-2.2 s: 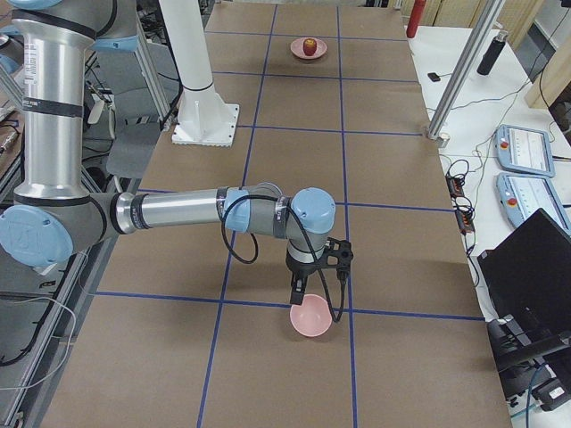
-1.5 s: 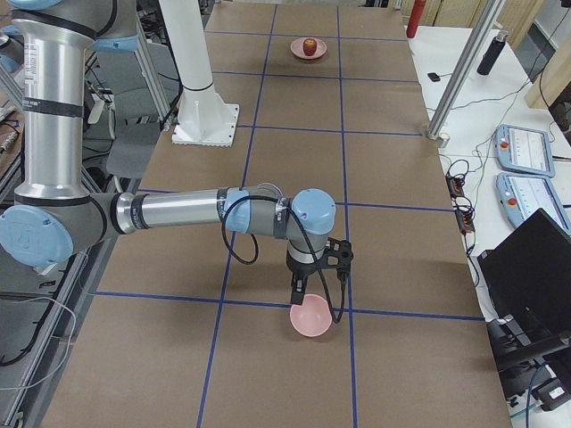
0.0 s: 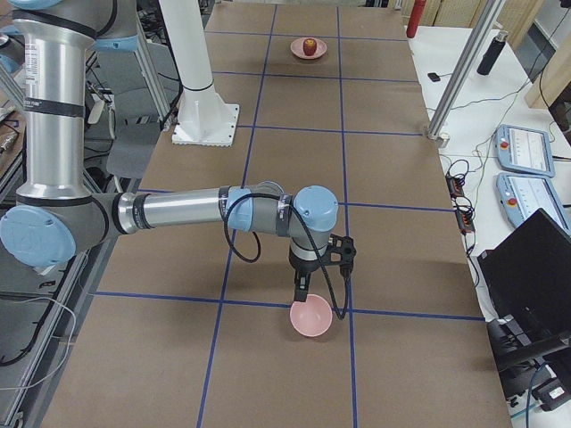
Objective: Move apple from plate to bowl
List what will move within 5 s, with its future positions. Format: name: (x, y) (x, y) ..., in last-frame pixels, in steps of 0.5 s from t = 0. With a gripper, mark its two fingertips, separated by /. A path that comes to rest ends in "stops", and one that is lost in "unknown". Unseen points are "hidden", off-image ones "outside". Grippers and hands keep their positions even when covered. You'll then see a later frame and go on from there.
pink bowl: (310, 316) (310, 316) (310, 316) (310, 316) (310, 316) (310, 316) (310, 316) (318, 303) (350, 250) (348, 200) (341, 152)
robot's right gripper: (303, 264)/(300, 295) (312, 260)/(310, 291) (319, 286)/(318, 319) (322, 301)/(322, 334) (314, 308)/(314, 340) (308, 313)/(309, 344) (305, 321)/(305, 341) (311, 312)/(311, 313) (357, 257)/(357, 258) (370, 171)/(370, 172) (344, 129)/(344, 130)

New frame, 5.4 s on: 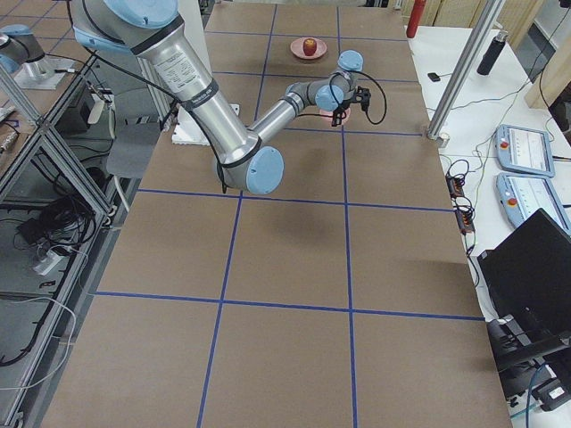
pink bowl: (335, 111) (334, 116) (332, 120) (330, 124) (330, 124) (330, 124) hidden hidden hidden hidden (330, 124)
robot's left gripper: outside outside outside outside outside (327, 16)/(328, 24) (320, 27)/(322, 36) (317, 32)/(317, 41) (315, 32)/(315, 42) (313, 35)/(313, 44) (311, 38)/(311, 47)
robot's right gripper: (332, 125)/(332, 126) (328, 128)/(328, 128) (328, 131)/(328, 132) (333, 120)/(333, 131) (344, 110)/(343, 129) (353, 128)/(352, 149) (355, 139)/(354, 159) stops

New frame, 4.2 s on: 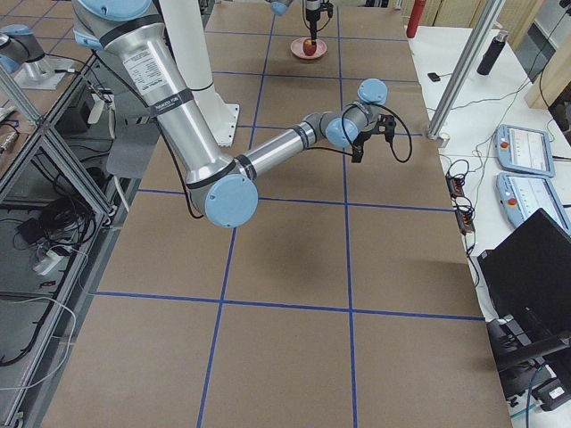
red-yellow apple: (310, 46) (310, 46) (311, 44) (315, 39) (319, 34) (326, 46) (334, 59) (333, 78) (330, 97) (327, 115) (327, 115)
robot's left gripper: (314, 33)/(314, 42) (312, 36)/(313, 45) (310, 40)/(310, 49) (309, 42)/(309, 49) (318, 30)/(319, 37) (333, 34)/(337, 41) (332, 64)/(339, 71) (336, 95)/(344, 103) (328, 108)/(335, 117) (325, 111)/(331, 120) (325, 111)/(331, 120)
robot's right gripper: (354, 140)/(354, 161) (354, 140)/(353, 161) (353, 141)/(353, 162) (354, 141)/(354, 162) (358, 143)/(357, 165) (361, 159)/(361, 182) (355, 200)/(359, 224) (344, 229)/(348, 256) stops

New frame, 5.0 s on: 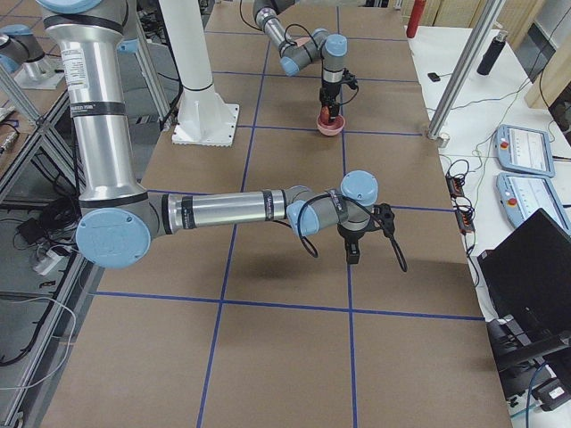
robot's left gripper: (325, 111)/(331, 120) (325, 112)/(331, 121) (326, 112)/(332, 121) (327, 114)/(333, 123) (329, 114)/(336, 123) (329, 111)/(338, 121) (332, 94)/(339, 104) (340, 47)/(340, 58) (344, 4)/(341, 13) outside outside
robot's right gripper: (346, 231)/(350, 258) (347, 231)/(351, 258) (347, 230)/(351, 257) (347, 230)/(351, 257) (347, 230)/(351, 257) (347, 231)/(351, 257) (345, 235)/(348, 262) (338, 251)/(341, 278) (333, 261)/(335, 289) (325, 272)/(323, 302) (319, 276)/(313, 307)

